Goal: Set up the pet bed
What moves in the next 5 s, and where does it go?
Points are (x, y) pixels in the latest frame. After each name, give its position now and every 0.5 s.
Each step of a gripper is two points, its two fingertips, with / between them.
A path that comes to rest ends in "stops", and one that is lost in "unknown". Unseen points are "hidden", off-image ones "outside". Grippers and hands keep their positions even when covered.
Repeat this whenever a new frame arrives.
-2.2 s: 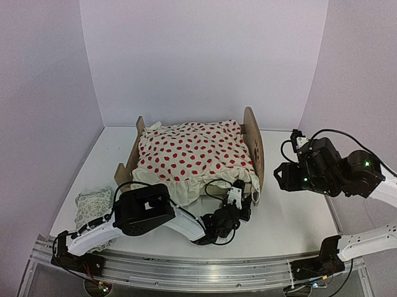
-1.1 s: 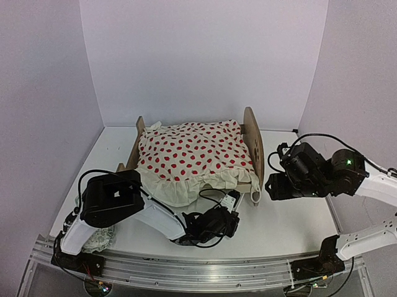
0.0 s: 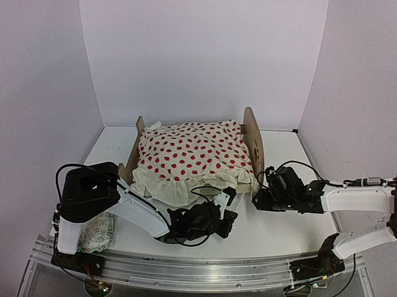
robot's left gripper: (235, 215)/(235, 216) (234, 216)/(234, 216) (234, 215)/(235, 215) (234, 215)/(234, 215) (234, 215)/(234, 215) (233, 213)/(234, 213) (233, 213)/(234, 213) (235, 210)/(235, 210) (238, 207)/(238, 207) (235, 199)/(235, 200) (235, 202)/(235, 202)
robot's right gripper: (253, 200)/(261, 201) (256, 199)/(257, 199) (257, 200)/(269, 202) (254, 205)/(265, 206) (253, 197)/(260, 198) (260, 193)/(260, 193) (262, 196)/(262, 196) (256, 189)/(257, 190) (257, 199)/(273, 201) (264, 213)/(275, 217) (251, 206)/(259, 205)

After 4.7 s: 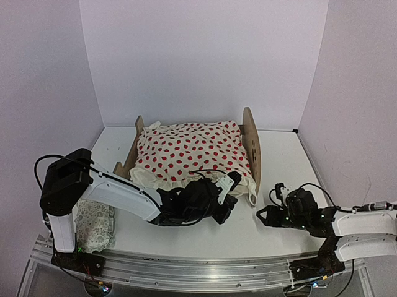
robot's left gripper: (235, 201)/(235, 201) (235, 202)/(235, 202) (235, 202)/(236, 202) (234, 203)/(235, 203) (234, 202)/(234, 202) (237, 196)/(237, 196) (237, 195)/(237, 195) (242, 208)/(243, 209) (243, 224)/(243, 225) (249, 223)/(250, 223) (248, 224)/(248, 224)
robot's right gripper: (257, 213)/(267, 214) (251, 203)/(257, 202) (253, 203)/(258, 202) (254, 202)/(255, 202) (254, 196)/(255, 196) (256, 221)/(256, 221) (253, 217)/(258, 217) (258, 210)/(264, 211) (260, 212)/(267, 212) (253, 213)/(260, 214) (245, 216)/(251, 218)

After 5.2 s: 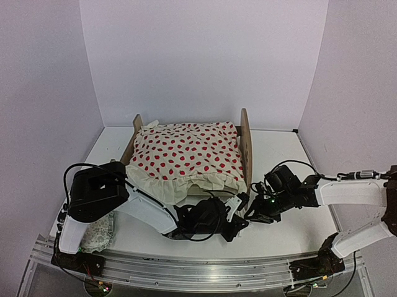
wooden pet bed frame: (185, 159) (185, 159) (185, 159) (184, 159) (179, 158) (177, 157) stops
red-spotted ruffled cushion with ties: (186, 160) (186, 160) (186, 160) (184, 159) (179, 159) (178, 158) stops
robot's left gripper: (246, 224)/(247, 224) (244, 223)/(245, 223) (244, 221)/(248, 225) (232, 211)/(242, 217) (222, 208)/(234, 215) (224, 207)/(236, 213) (226, 209)/(240, 215) (219, 214)/(236, 222) (222, 214)/(242, 224) (220, 211)/(243, 219) (216, 210)/(233, 211)

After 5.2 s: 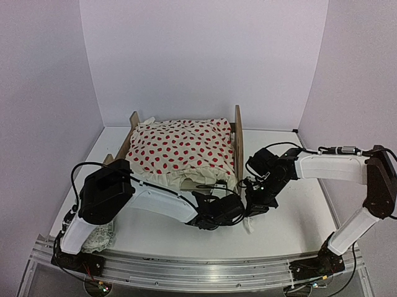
robot's left gripper: (215, 210)/(226, 211) (200, 208)/(217, 214) (215, 208)/(230, 218) (224, 208)/(239, 219) (220, 211)/(236, 223) (223, 215)/(239, 229) (230, 213)/(243, 224) (227, 217)/(234, 222) (225, 220)/(225, 220) (226, 213)/(226, 213) (221, 212)/(221, 212)
robot's right gripper: (246, 215)/(247, 215) (244, 217)/(246, 218) (241, 216)/(243, 216) (253, 216)/(263, 215) (244, 219)/(254, 219) (240, 219)/(247, 219) (244, 220)/(244, 220) (245, 221)/(245, 221) (242, 223)/(242, 223) (235, 223)/(235, 223) (237, 210)/(241, 211)

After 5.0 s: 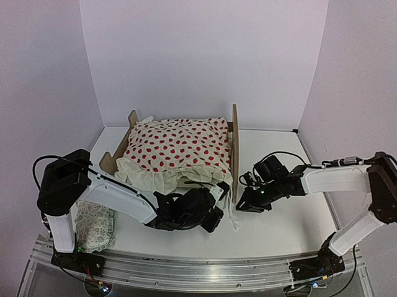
robot's left gripper: (220, 213)/(220, 213) (216, 217)/(216, 217) (225, 217)/(225, 217) (241, 213)/(242, 214) (233, 214)/(244, 221) (218, 191)/(230, 201) (191, 196)/(204, 205) (208, 196)/(217, 208) (221, 205)/(228, 216) (222, 204)/(228, 212) (225, 205)/(230, 211)
robot's right gripper: (237, 208)/(241, 209) (233, 206)/(239, 208) (231, 209)/(236, 211) (253, 209)/(260, 210) (261, 218)/(268, 219) (252, 212)/(259, 214) (230, 210)/(237, 210) (246, 200)/(254, 200) (266, 202)/(274, 202) (268, 204)/(275, 204) (267, 206)/(275, 206)

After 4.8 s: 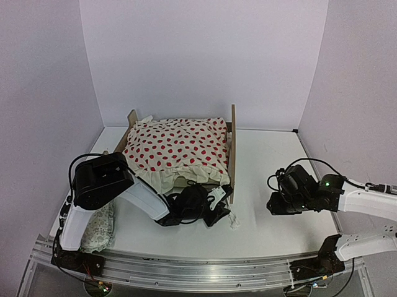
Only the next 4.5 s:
robot's left gripper: (224, 205)/(228, 212) (226, 205)/(230, 209) (227, 205)/(229, 206) (227, 201)/(231, 205) (228, 203)/(228, 203) (226, 198)/(226, 198) (224, 198)/(224, 198) (223, 202)/(223, 202) (221, 202)/(221, 202) (219, 203)/(219, 203)
robot's right gripper: (267, 206)/(275, 206) (267, 206)/(275, 206) (267, 207)/(274, 207) (266, 207)/(274, 207) (267, 208)/(274, 208) (256, 210)/(263, 211) (236, 211)/(240, 212) (227, 211)/(231, 212) (225, 210)/(228, 211) (221, 207)/(227, 209)

